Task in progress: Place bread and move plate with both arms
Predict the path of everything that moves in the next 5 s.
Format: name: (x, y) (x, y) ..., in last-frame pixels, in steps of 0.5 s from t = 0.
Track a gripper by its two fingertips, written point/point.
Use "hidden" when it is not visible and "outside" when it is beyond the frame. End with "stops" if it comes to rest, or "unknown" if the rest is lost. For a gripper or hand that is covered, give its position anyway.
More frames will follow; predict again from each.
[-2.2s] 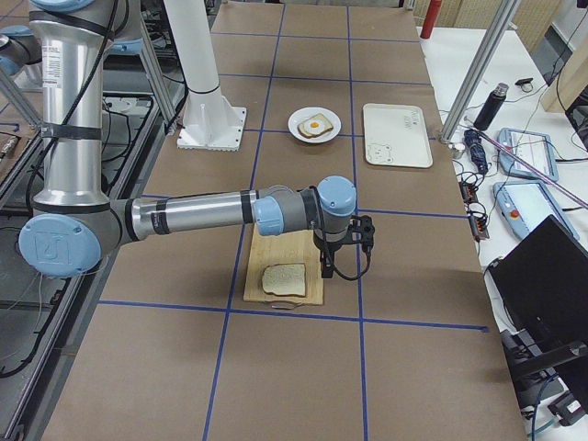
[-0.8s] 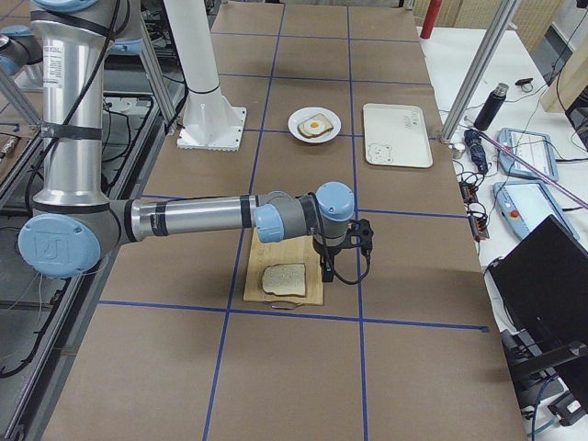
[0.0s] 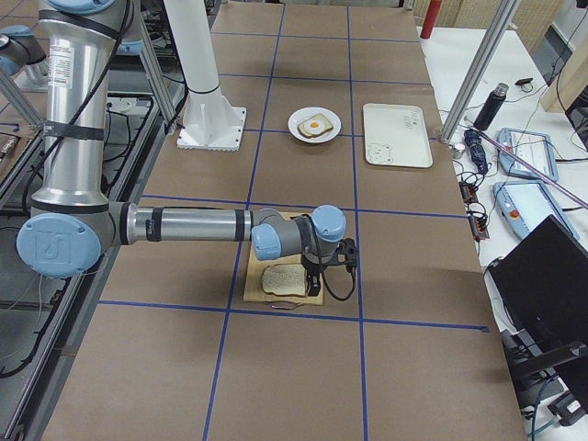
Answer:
robot's right gripper: (308, 265)/(310, 292) (293, 277)/(296, 303) (291, 280)/(293, 298) (290, 283)/(292, 299) (292, 286)/(292, 292) (293, 284)/(293, 284) (294, 281)/(294, 282) (291, 275)/(294, 291) (290, 277)/(292, 291) (289, 279)/(291, 292) (289, 282)/(289, 284)

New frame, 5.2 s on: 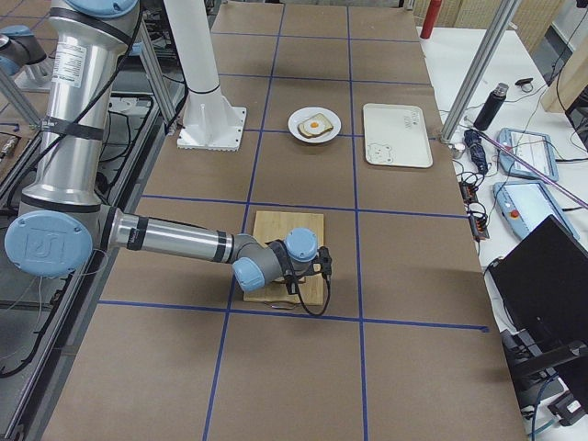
plain bread slice: (286, 268) (299, 241) (312, 214) (322, 193) hidden hidden hidden (316, 121) stops
robot's right gripper: (289, 281)/(289, 282) (290, 267)/(290, 268) (308, 234)/(308, 234) (332, 180)/(332, 181) (329, 137)/(329, 138) (325, 116)/(325, 117) (317, 124)/(318, 124) (316, 123)/(317, 123) (320, 122)/(320, 123) (322, 123)/(323, 124) (324, 120)/(332, 135)

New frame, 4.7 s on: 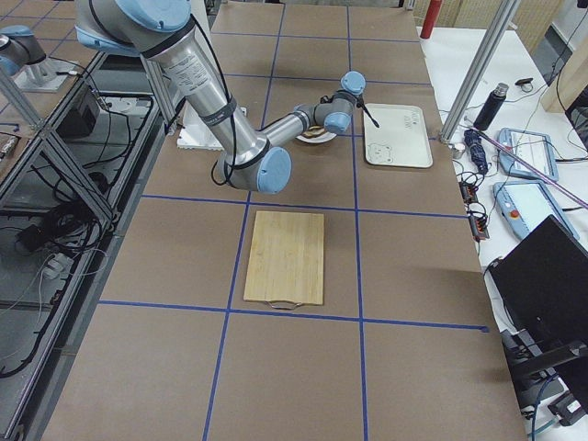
robot's left gripper: outside (330, 1)/(331, 6) (327, 33)/(330, 37) (315, 77)/(319, 83) (309, 99)/(312, 102) (311, 101)/(314, 98) (312, 103)/(316, 99) (307, 108)/(311, 104) (305, 111)/(308, 108) (305, 114)/(307, 112) (305, 116)/(307, 114)
robot's right gripper: (322, 121)/(325, 127) (327, 124)/(336, 142) (340, 165)/(347, 187) (336, 210)/(339, 235) (335, 223)/(336, 248) (333, 222)/(334, 248) (332, 225)/(333, 251) (325, 239)/(328, 266) stops

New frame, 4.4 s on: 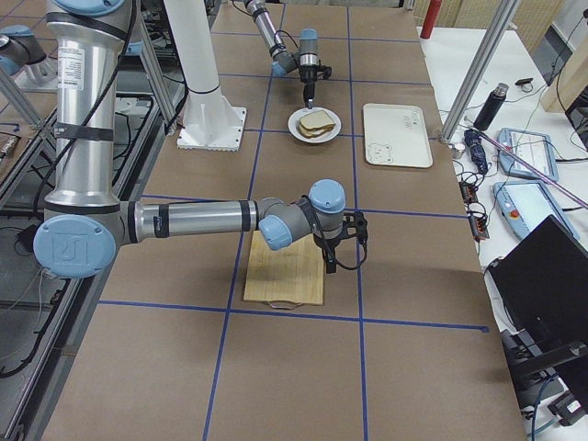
plain bread slice: (317, 120) (317, 121) (318, 121) (320, 121) (326, 119) (351, 113) (369, 116) (387, 120) (395, 122) stops
white round plate: (314, 125) (315, 125) (315, 126) (317, 125) (323, 124) (348, 118) (367, 121) (386, 124) (394, 126) stops
bread slice with fried egg: (315, 126) (316, 126) (316, 127) (318, 127) (324, 126) (349, 120) (367, 123) (385, 126) (393, 128) stops
robot's left gripper: (305, 113)/(307, 111) (306, 115)/(307, 114) (304, 117)/(305, 116) (304, 116)/(304, 116) (310, 113)/(311, 112) (329, 109)/(330, 109) (356, 113)/(356, 113) (369, 120)/(370, 119) (371, 121)/(372, 121) (371, 122)/(372, 121) (362, 118)/(370, 112)

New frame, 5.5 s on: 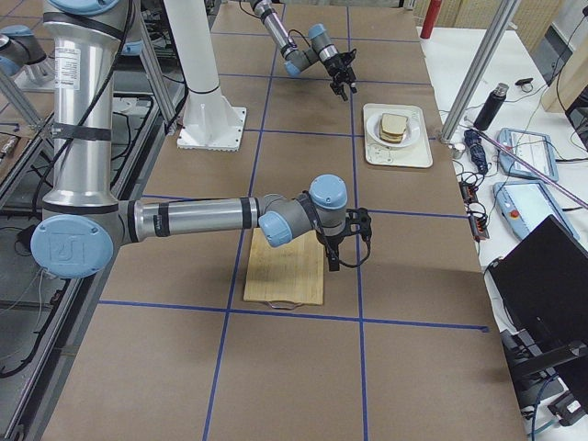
robot's left gripper: (346, 103)/(353, 96) (343, 80)/(349, 75) (357, 43)/(358, 46) (355, 10)/(352, 19) (336, 2)/(331, 11) (327, 7)/(323, 15) (327, 9)/(324, 15) (330, 8)/(326, 14) stops
robot's right gripper: (330, 241)/(334, 267) (341, 230)/(346, 257) (342, 227)/(347, 254) (339, 231)/(344, 258) (333, 243)/(339, 271) (327, 239)/(331, 267) (325, 235)/(329, 261) (325, 230)/(330, 256) (325, 227)/(330, 253) (325, 227)/(330, 253) (323, 230)/(327, 257)

